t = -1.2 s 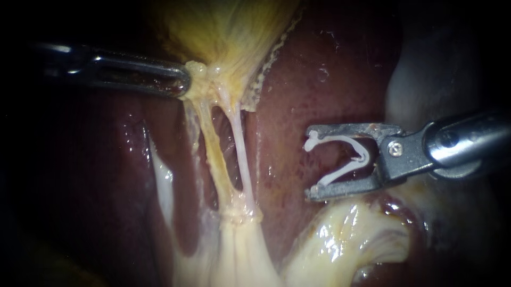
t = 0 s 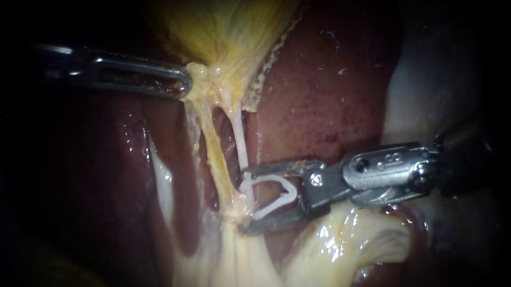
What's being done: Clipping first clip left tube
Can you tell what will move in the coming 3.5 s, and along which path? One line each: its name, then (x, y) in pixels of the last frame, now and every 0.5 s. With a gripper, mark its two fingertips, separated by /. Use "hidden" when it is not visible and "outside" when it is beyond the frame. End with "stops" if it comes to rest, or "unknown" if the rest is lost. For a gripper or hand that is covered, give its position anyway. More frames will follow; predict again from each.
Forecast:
white surgical clip: (271, 195) (261, 188) (252, 182) (240, 180) (221, 197) (213, 205) stops
right gripper: (242, 173)/(240, 230) (232, 168)/(231, 222) (222, 164)/(222, 215) (210, 164)/(211, 213) (192, 181)/(190, 229) (183, 194)/(181, 233) (182, 204)/(180, 227) (180, 210)/(179, 224)

